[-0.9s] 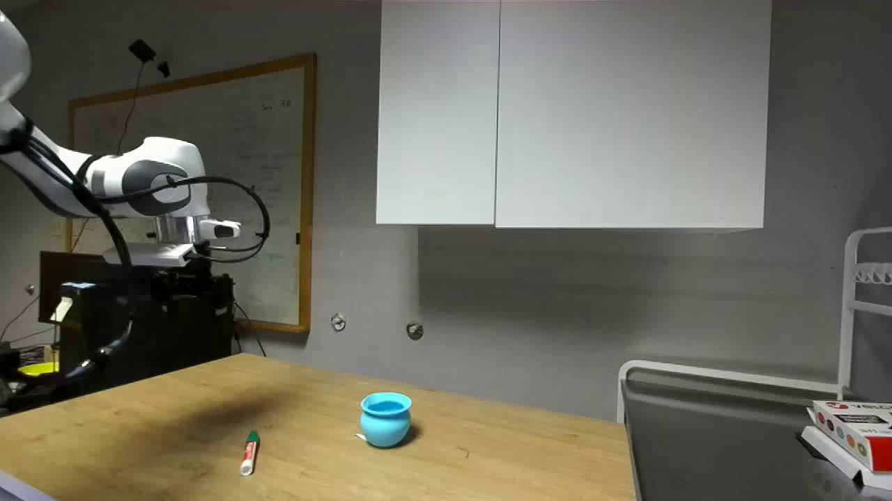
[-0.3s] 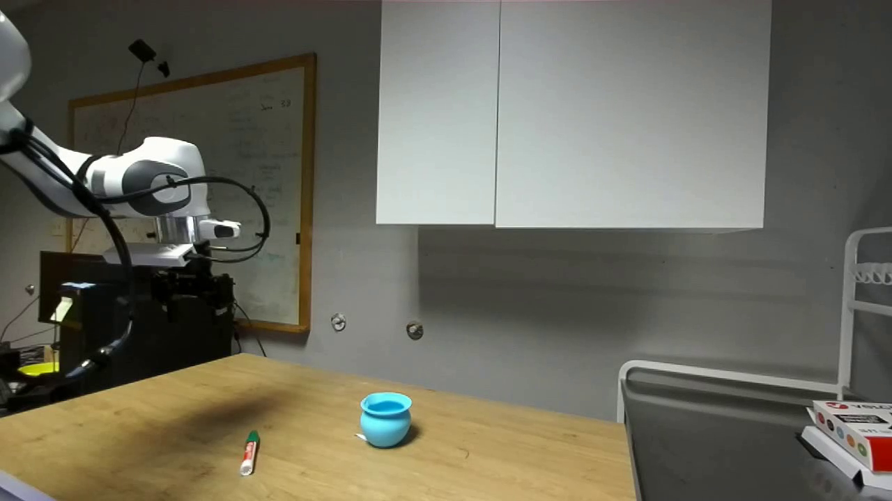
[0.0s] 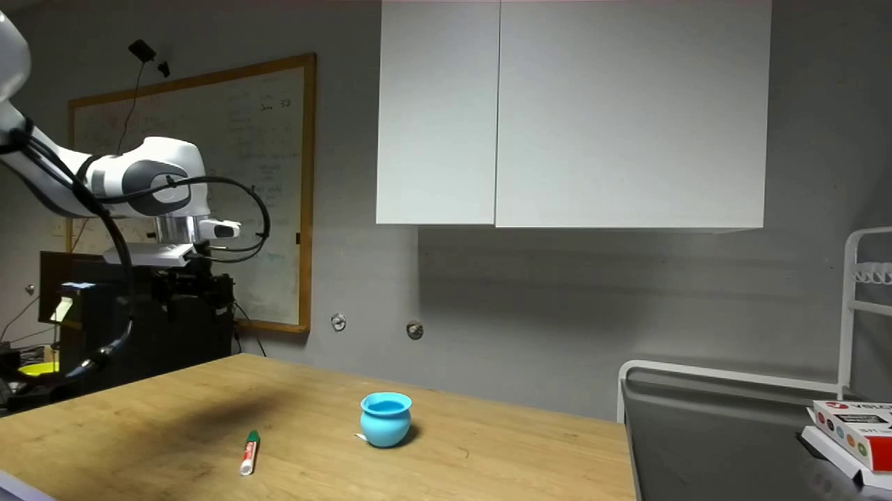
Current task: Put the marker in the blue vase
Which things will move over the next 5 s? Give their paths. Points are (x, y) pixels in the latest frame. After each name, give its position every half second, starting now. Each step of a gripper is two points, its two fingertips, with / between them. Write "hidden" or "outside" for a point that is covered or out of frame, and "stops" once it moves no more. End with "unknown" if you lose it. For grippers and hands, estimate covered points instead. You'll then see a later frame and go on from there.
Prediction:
marker with green cap: (249, 452) (249, 452) (249, 452) (249, 452) (255, 452) (261, 451) (268, 451) (279, 447) (297, 420) (324, 371) (360, 323)
gripper: (218, 325)/(178, 322) (233, 334)/(193, 331) (273, 367)/(228, 364) (281, 412)/(231, 408) (286, 441)/(234, 439) (292, 451)/(242, 448) (298, 450)/(264, 448) (292, 446)/(280, 446) (302, 427)/(291, 428) (332, 359)/(323, 360) (368, 318)/(360, 319)

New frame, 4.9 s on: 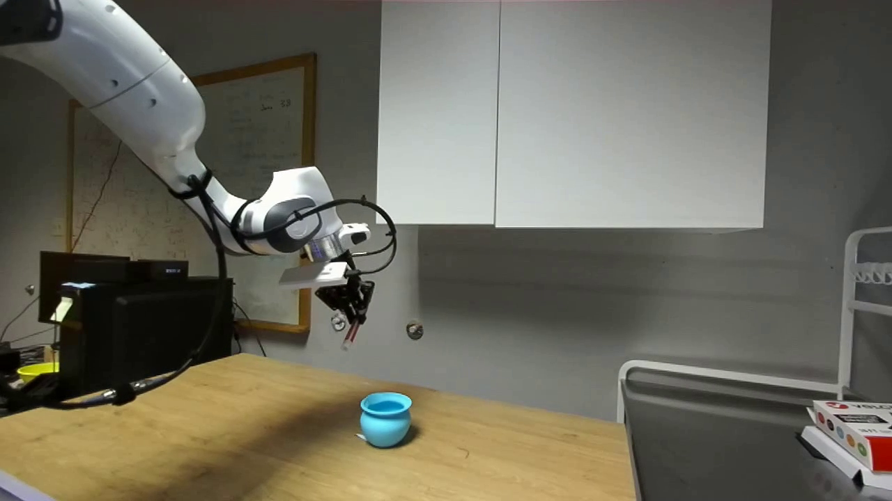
marker with green cap: (354, 327) (396, 307) (417, 318) (399, 339) (392, 355) (406, 373) (413, 379) (411, 382) (399, 387) (389, 391) (396, 406)
gripper: (363, 322)/(354, 322) (407, 296)/(400, 296) (426, 316)/(420, 315) (405, 334)/(399, 333) (400, 351)/(395, 350) (414, 370)/(409, 368) (421, 376)/(416, 373) (423, 378)/(417, 375) (409, 380)/(404, 377) (398, 386)/(392, 383) (397, 394)/(384, 386)

